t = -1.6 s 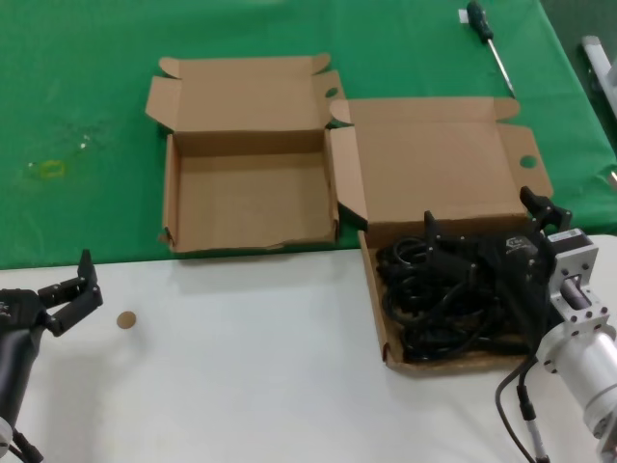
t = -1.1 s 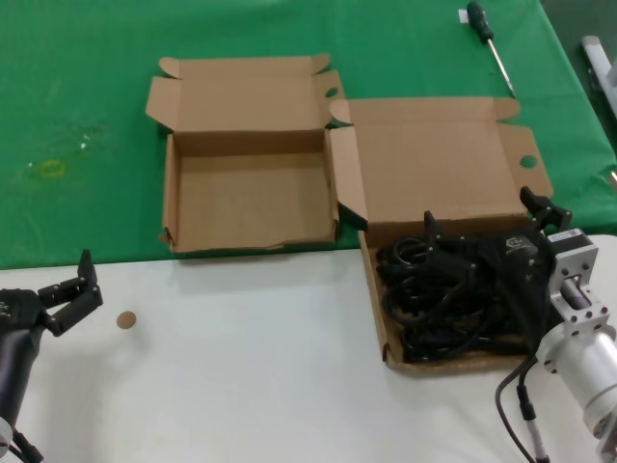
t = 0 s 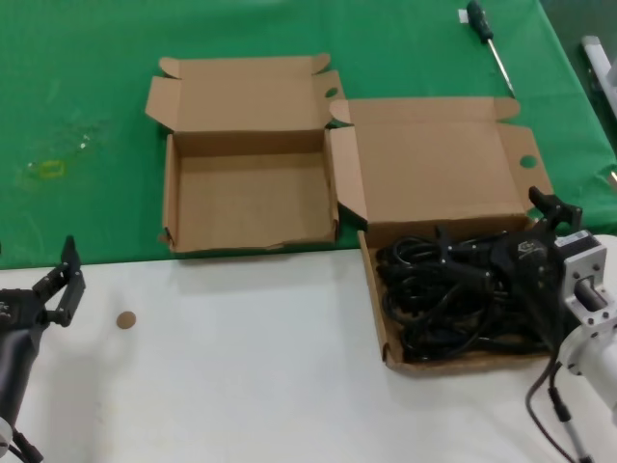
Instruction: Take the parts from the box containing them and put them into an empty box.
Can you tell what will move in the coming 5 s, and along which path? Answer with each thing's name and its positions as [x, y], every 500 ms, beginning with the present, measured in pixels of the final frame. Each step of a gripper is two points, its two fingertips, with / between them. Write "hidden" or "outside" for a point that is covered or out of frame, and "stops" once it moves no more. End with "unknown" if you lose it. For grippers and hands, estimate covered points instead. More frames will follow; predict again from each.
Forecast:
coiled black power cord: [446, 280] [446, 280] [446, 280] [446, 280] [446, 280] [445, 279] [446, 277] [446, 268] [413, 238] [320, 197] [233, 188]
robot's left gripper: outside/[71, 244] [20, 242]/[53, 240] [31, 240]/[43, 239] stops
robot's right gripper: [443, 229]/[532, 194] [447, 250]/[515, 177] [462, 287]/[486, 187] [492, 322]/[485, 224] [482, 311]/[475, 225] [475, 301]/[468, 235] [468, 285]/[465, 258] [473, 281]/[471, 267] [448, 222]/[447, 207] [333, 191]/[332, 176] [253, 187]/[252, 172]

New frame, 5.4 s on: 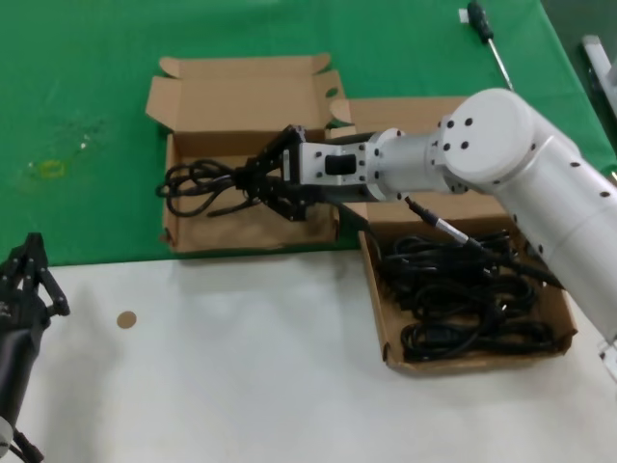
coiled black power cord: [227, 187] [237, 178] [245, 184] stops
robot's left gripper: [33, 240]/[41, 239] [33, 240]/[41, 239] [33, 240]/[41, 239] [33, 240]/[41, 239] [31, 240]/[43, 239] [22, 241]/[51, 240] [0, 248]/[70, 243] outside/[82, 248] outside/[87, 251] stops
robot's right gripper: [245, 185]/[245, 171] [255, 176]/[255, 163] [265, 177]/[264, 149] [275, 174]/[275, 120] [280, 187]/[283, 99] [272, 195]/[298, 101] [283, 195]/[334, 110] [319, 195]/[390, 128] [374, 202]/[458, 158] [431, 217]/[523, 193] [433, 217]/[525, 194]

